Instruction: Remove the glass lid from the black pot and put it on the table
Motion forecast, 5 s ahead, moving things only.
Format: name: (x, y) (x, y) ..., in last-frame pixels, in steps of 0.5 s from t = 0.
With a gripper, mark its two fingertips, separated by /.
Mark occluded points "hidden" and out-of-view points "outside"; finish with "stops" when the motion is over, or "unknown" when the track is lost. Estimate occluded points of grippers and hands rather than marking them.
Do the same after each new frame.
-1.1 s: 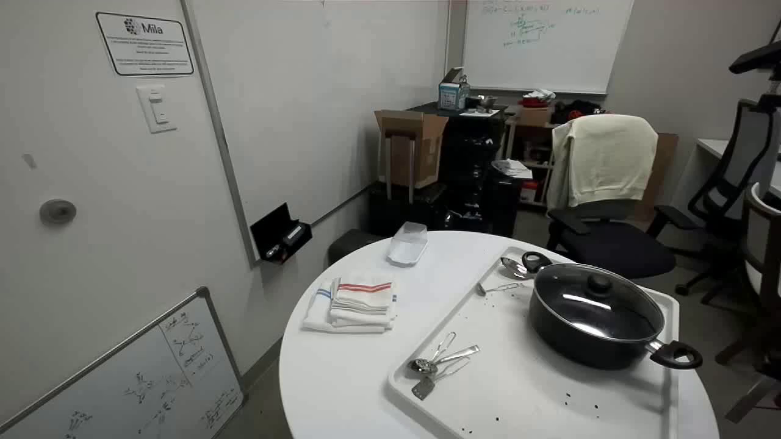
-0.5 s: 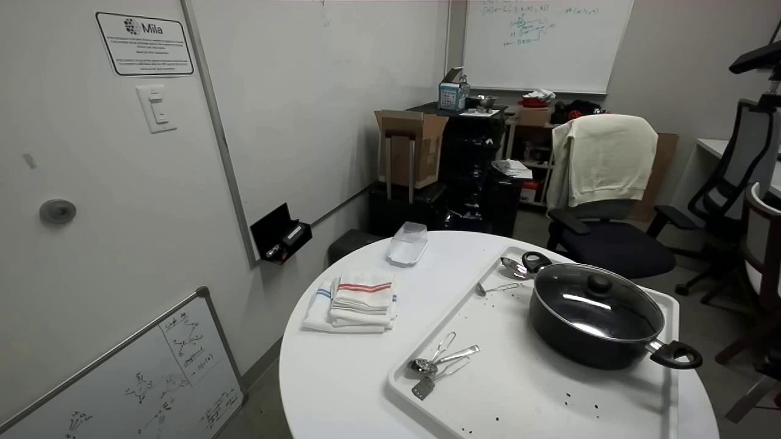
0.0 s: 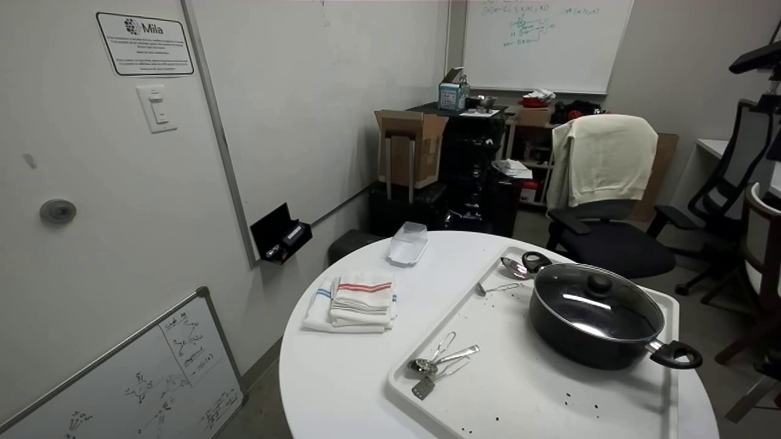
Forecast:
gripper: (772, 159)/outside (716, 204)/(725, 230) (678, 242)/(672, 264) (658, 257)/(644, 275) (636, 261)/(616, 276) (617, 272)/(597, 286) (608, 279)/(590, 291) (600, 281)/(589, 289) (600, 280)/(589, 287) (600, 264)/(590, 272) (591, 277)/(584, 287)

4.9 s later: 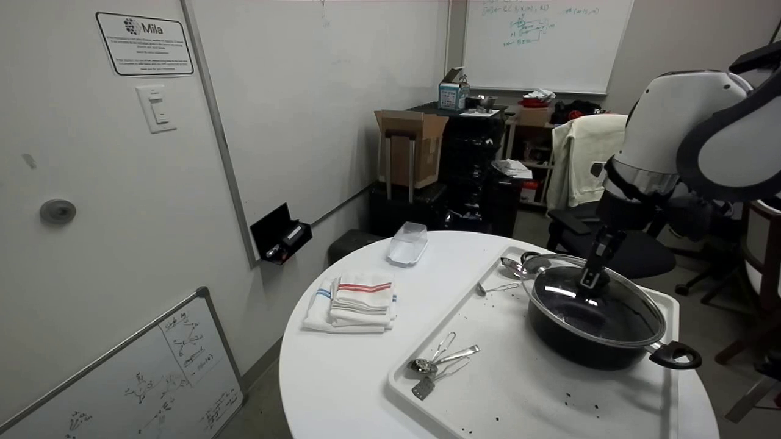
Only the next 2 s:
glass lid with black knob: (593, 298) (587, 340) (580, 387) (567, 398) (554, 410)
gripper: (593, 274)/(586, 284) (582, 311)/(580, 328) (570, 359)/(573, 383) (556, 382)/(558, 407) (547, 392)/(548, 416)

